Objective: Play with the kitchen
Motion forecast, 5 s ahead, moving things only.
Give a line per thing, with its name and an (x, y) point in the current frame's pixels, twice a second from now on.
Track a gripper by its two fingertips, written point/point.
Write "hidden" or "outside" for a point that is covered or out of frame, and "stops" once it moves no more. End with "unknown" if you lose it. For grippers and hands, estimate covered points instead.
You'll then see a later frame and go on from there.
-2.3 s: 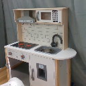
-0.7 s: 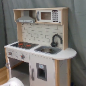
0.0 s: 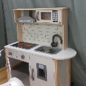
white robot gripper: (0, 40)/(4, 49) (2, 38)/(6, 47) (3, 37)/(7, 46) (3, 36)/(6, 45) (3, 37)/(6, 46) (4, 38)/(6, 47) (5, 41)/(6, 50) (9, 45)/(8, 53) (12, 49)/(11, 56) (15, 52)/(13, 59) (17, 56)/(15, 62)

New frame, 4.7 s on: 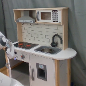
white robot gripper: (16, 53)/(14, 60) (17, 56)/(15, 62) (17, 58)/(15, 64) (16, 59)/(14, 65) (16, 60)/(14, 66) (16, 61)/(14, 67) (16, 62)/(14, 68) (15, 63)/(14, 69) (15, 63)/(13, 70) (13, 64)/(12, 71) (12, 65)/(12, 72)

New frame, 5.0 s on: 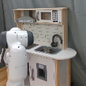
white oven door with window: (9, 75) (7, 75) (6, 75) (4, 75) (3, 74) (2, 74) (2, 74) (2, 74) hidden hidden hidden
white robot gripper: (12, 65)/(12, 72) (9, 66)/(9, 72) (7, 66)/(7, 73) (4, 67)/(3, 73) (1, 66)/(1, 73) (0, 66)/(0, 73) (0, 66)/(0, 73) (0, 66)/(0, 73) (1, 64)/(0, 72) (2, 62)/(1, 70) (2, 61)/(1, 69)

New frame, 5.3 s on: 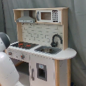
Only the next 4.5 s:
white robot gripper: (3, 59)/(1, 68) (3, 57)/(0, 66) (2, 56)/(0, 64) (3, 54)/(0, 62) (2, 52)/(0, 61) (2, 51)/(0, 60) outside outside outside outside

